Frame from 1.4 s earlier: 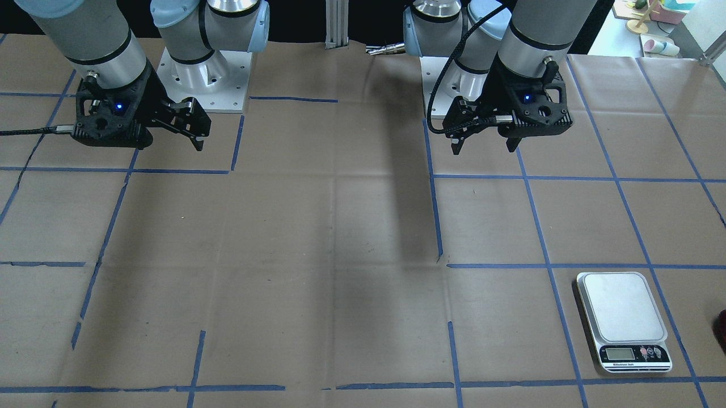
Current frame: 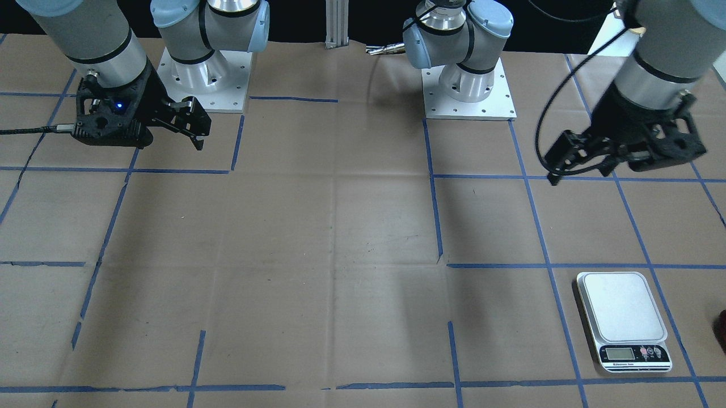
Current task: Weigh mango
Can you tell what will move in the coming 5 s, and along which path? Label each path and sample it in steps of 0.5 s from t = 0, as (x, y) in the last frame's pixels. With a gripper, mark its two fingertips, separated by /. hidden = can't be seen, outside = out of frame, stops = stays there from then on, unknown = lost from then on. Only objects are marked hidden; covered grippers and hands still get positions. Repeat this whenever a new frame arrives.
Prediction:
red and yellow mango: (725, 339) (725, 339) (725, 339) (725, 339) (725, 338) (725, 337) (705, 327) (683, 316) (662, 306) (647, 310) (636, 315)
robot's left gripper: (597, 173)/(550, 181) (714, 221)/(671, 230) outside outside outside outside outside outside/(716, 299) (664, 308)/(638, 314) (644, 317)/(619, 322) (660, 316)/(623, 323)

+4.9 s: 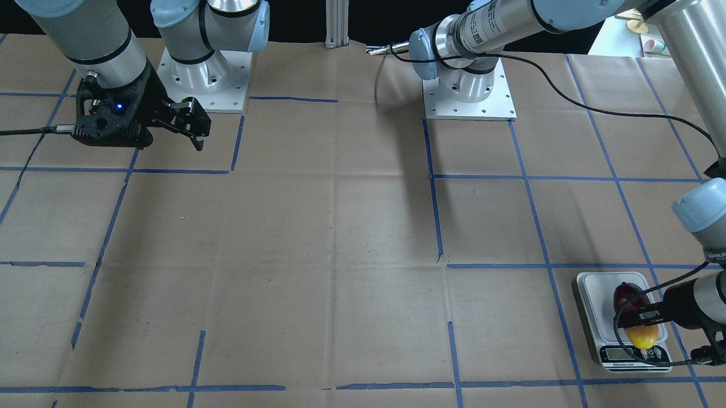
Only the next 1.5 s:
robot's left gripper: (653, 316)/(621, 323) (687, 296)/(647, 307) (619, 230)/(572, 244) (511, 173)/(463, 183)

